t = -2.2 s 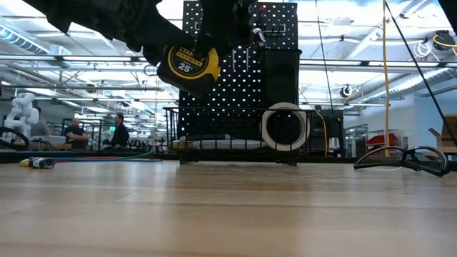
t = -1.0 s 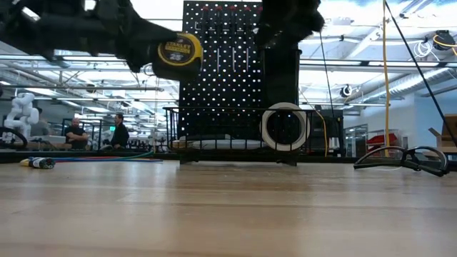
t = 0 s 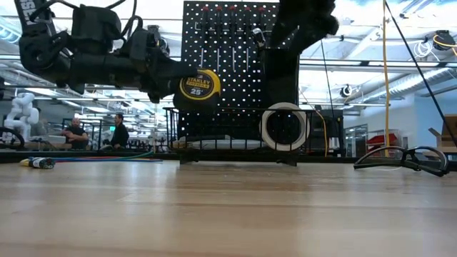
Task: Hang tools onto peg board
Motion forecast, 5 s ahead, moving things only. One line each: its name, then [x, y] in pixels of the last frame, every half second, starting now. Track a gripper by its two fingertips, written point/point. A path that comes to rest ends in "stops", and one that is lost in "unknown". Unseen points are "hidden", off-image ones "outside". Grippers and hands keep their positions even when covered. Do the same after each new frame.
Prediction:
yellow and black tape measure: [197, 91] [197, 94] [197, 96] [196, 98] [196, 101] [196, 101] [195, 106] [195, 107] stops
robot's left gripper: [197, 81]/[197, 70] [197, 85]/[197, 74] [197, 84]/[197, 73] [197, 87]/[197, 77] [197, 90]/[197, 80] [196, 91]/[197, 81] [195, 97]/[196, 86] [195, 97]/[196, 85] [196, 96]/[195, 88] stops
robot's right gripper: [270, 49]/[286, 59] [301, 2]/[315, 18] [326, 10]/[337, 29] [314, 24]/[324, 42] [300, 31]/[308, 48] [299, 28]/[304, 44] stops

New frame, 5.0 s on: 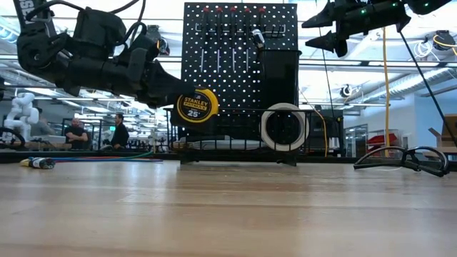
black-framed safety glasses: [402, 161] [402, 161] [402, 161] [402, 161] [402, 161] [402, 161] [402, 161] [402, 161] [402, 161] [405, 161] [391, 132]
robot's left gripper: [195, 97]/[196, 89] [195, 99]/[195, 91] [194, 97]/[195, 86] [190, 59]/[188, 45] [184, 9]/outside [183, 7]/outside [183, 9]/outside [183, 9]/outside [182, 11]/outside [182, 10]/outside [179, 3]/outside
robot's right gripper: [299, 27]/[304, 44] [299, 27]/[304, 44] [299, 27]/[304, 44] [300, 20]/[303, 38] outside [386, 52]/[399, 73] [397, 105]/[421, 112] [411, 134]/[431, 133] [417, 147]/[431, 143] [423, 157]/[431, 153] [433, 152]/[434, 151]

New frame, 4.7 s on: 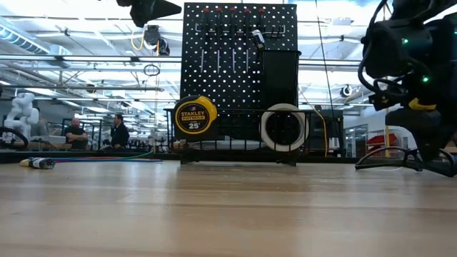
black-framed safety glasses: [406, 161] [381, 112] [304, 50] [224, 32] [202, 53] [208, 67] [212, 80] [211, 98] [212, 115] [214, 122] [216, 125]
robot's left gripper: [182, 8]/outside outside outside outside outside outside stops
robot's right gripper: [429, 161]/[434, 158] [427, 131]/[429, 130] [323, 52]/[324, 52] [232, 26]/[232, 26] [219, 55]/[219, 55] [226, 64]/[226, 63] [227, 78]/[228, 77] [228, 85]/[230, 82] [225, 89]/[231, 82] [222, 95]/[230, 88] [216, 77]/[225, 70]

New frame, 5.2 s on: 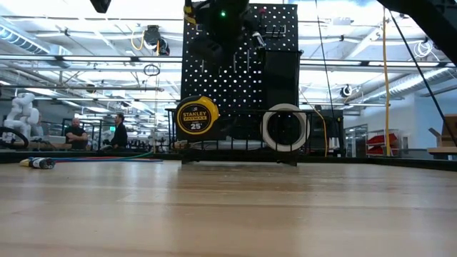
robot's left gripper: outside outside outside outside outside outside [130, 24]/outside [132, 51]/[131, 23] [133, 70]/[132, 44] [127, 77]/[128, 53] [120, 88]/[123, 68]
robot's right gripper: [215, 73]/[223, 66] [201, 51]/[210, 47] outside outside outside outside outside/[335, 17] [351, 21]/[342, 41] [356, 41]/[346, 60] [361, 52]/[353, 69] [364, 55]/[355, 70]

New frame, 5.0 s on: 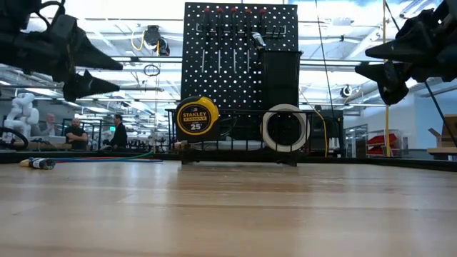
robot's left gripper: [120, 88]/[123, 68] [123, 91]/[121, 70] [127, 94]/[120, 76] stops

